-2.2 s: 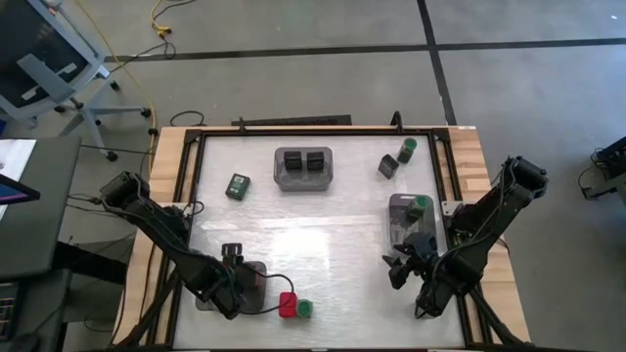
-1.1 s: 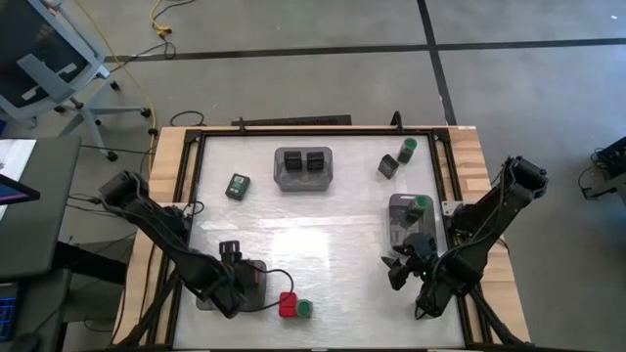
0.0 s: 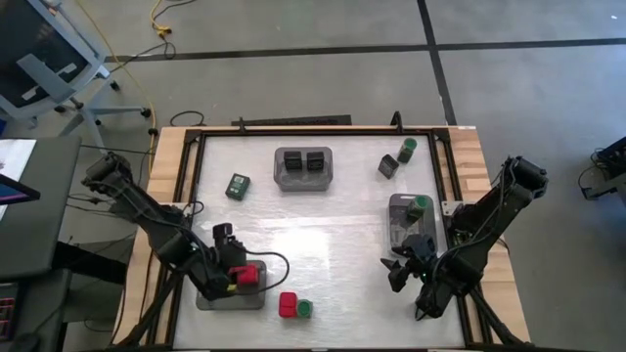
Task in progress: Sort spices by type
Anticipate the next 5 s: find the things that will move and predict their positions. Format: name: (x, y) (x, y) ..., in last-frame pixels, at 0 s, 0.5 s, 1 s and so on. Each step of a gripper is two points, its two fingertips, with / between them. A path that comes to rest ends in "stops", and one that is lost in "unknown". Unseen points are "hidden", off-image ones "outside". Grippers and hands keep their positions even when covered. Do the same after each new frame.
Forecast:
green spice tin with black lid: (238, 187) (238, 187) (238, 187) (238, 187) (238, 187) (238, 187) (238, 187) (238, 187) (237, 186) (237, 181) (257, 197)
robot's left gripper: (246, 252)/(247, 270) (256, 239)/(260, 256) (257, 207)/(273, 227) (241, 196)/(263, 207) (227, 179)/(248, 189) (229, 180)/(248, 188) (227, 187)/(246, 194) (229, 189)/(246, 194) (230, 194)/(244, 197) (225, 186)/(240, 189) (248, 204)/(263, 206)
robot's right gripper: (380, 259)/(391, 248) (380, 258)/(391, 247) (380, 258)/(391, 247) (378, 253)/(390, 242) (371, 240)/(384, 233) (366, 237)/(379, 231) (365, 234)/(379, 228) (364, 229)/(377, 224) (363, 229)/(376, 225) (369, 230)/(382, 219) (362, 237)/(368, 220)

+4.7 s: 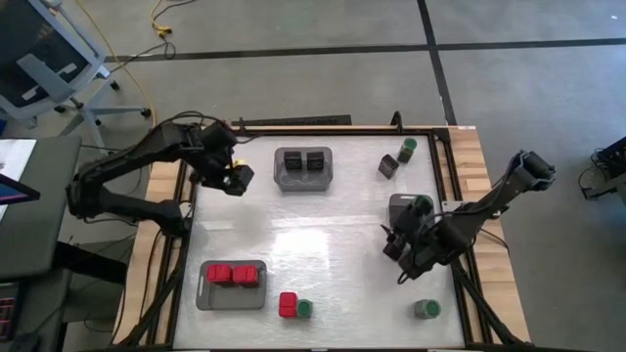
green spice tin with black lid: (237, 178) (268, 209) (285, 229) (288, 230) (290, 233) stops
robot's left gripper: (230, 189)/(244, 190) (260, 220)/(276, 223) (273, 241)/(289, 242) (276, 241)/(292, 242) (274, 244)/(289, 246) (280, 246)/(293, 249) stops
robot's right gripper: (381, 225)/(391, 210) (344, 253)/(345, 233) (334, 243)/(335, 223) (299, 249)/(298, 230) (296, 243)/(294, 225) (299, 242)/(297, 223) (300, 236)/(298, 228) (301, 235)/(300, 231) (300, 235)/(300, 231) (302, 235)/(301, 231) (304, 238)/(302, 221)

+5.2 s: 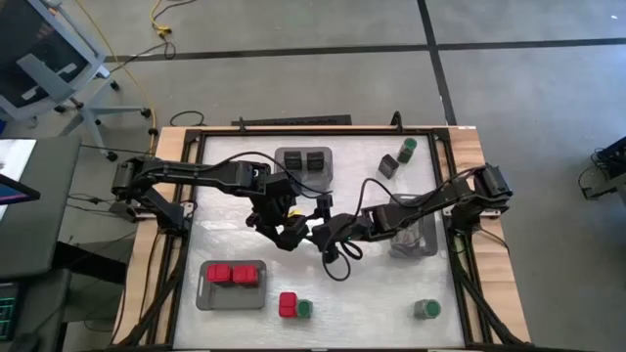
green spice tin with black lid: (292, 234) (292, 233) (292, 233) (293, 233) (294, 233) (299, 230) (304, 226) (310, 224) (317, 221) (293, 197) (284, 197)
robot's left gripper: (282, 243)/(295, 246) (282, 243)/(295, 246) (282, 243)/(296, 246) (286, 244)/(299, 246) (286, 242)/(300, 244) (287, 238)/(304, 241) (286, 223)/(299, 231) (251, 167)/(262, 187) (264, 174)/(268, 195) (266, 174)/(262, 193) (275, 175)/(270, 199)
robot's right gripper: (304, 237)/(302, 219) (302, 238)/(300, 219) (304, 240)/(301, 224) (304, 239)/(302, 230) (304, 239)/(302, 229) (304, 238)/(302, 228) (314, 228)/(314, 218) (323, 222)/(327, 213) (321, 229)/(327, 222) (297, 204)/(301, 197) (291, 208)/(293, 199)

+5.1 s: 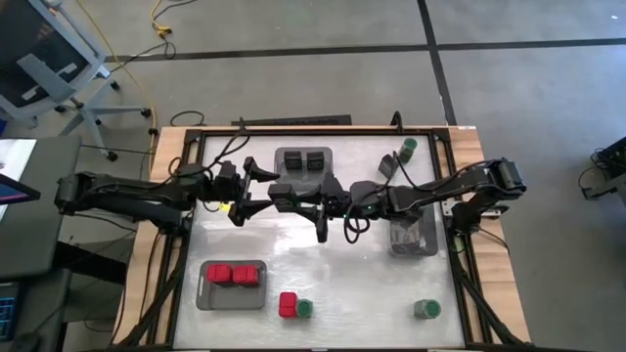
green spice tin with black lid: (284, 198) (285, 191) (285, 191) (287, 200) (291, 208) (294, 212) (295, 213) (295, 214) (296, 214) (294, 203) (290, 174)
robot's left gripper: (278, 176)/(273, 200) (282, 176)/(277, 198) (282, 177)/(279, 193) (284, 187)/(281, 199) (284, 196)/(282, 208) (295, 198)/(292, 209) (294, 205)/(291, 215) (294, 206)/(292, 214) (294, 206)/(292, 213) (291, 203)/(290, 209) (293, 172)/(293, 179)
robot's right gripper: (291, 207)/(293, 198) (291, 201)/(294, 192) (291, 200)/(294, 191) (293, 207)/(296, 198) (300, 219)/(302, 210) (301, 223)/(303, 214) (301, 223)/(303, 215) (301, 224)/(304, 215) (301, 222)/(304, 212) (310, 215)/(316, 199) (346, 221)/(355, 207)

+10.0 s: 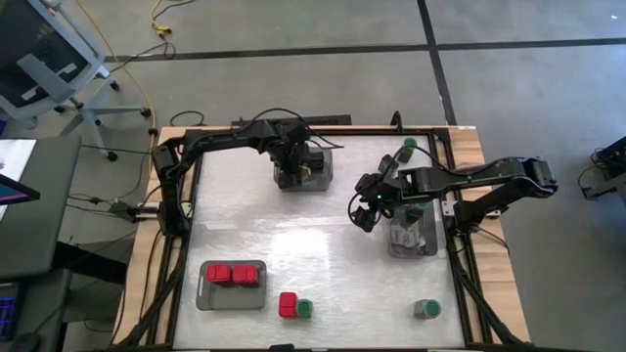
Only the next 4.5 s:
robot's left gripper: (295, 165)/(295, 177) (293, 159)/(293, 172) (266, 144)/(269, 159) (246, 173)/(250, 186) (240, 184)/(243, 197) (246, 178)/(249, 192) (244, 169)/(249, 182) (242, 154)/(248, 167) stops
robot's right gripper: (351, 215)/(359, 201) (351, 215)/(359, 201) (346, 213)/(355, 199) (345, 210)/(356, 193) (344, 200)/(358, 188) (364, 160)/(381, 149) (398, 136)/(419, 136) (401, 145)/(422, 149) (400, 145)/(419, 152) (401, 149)/(415, 153)

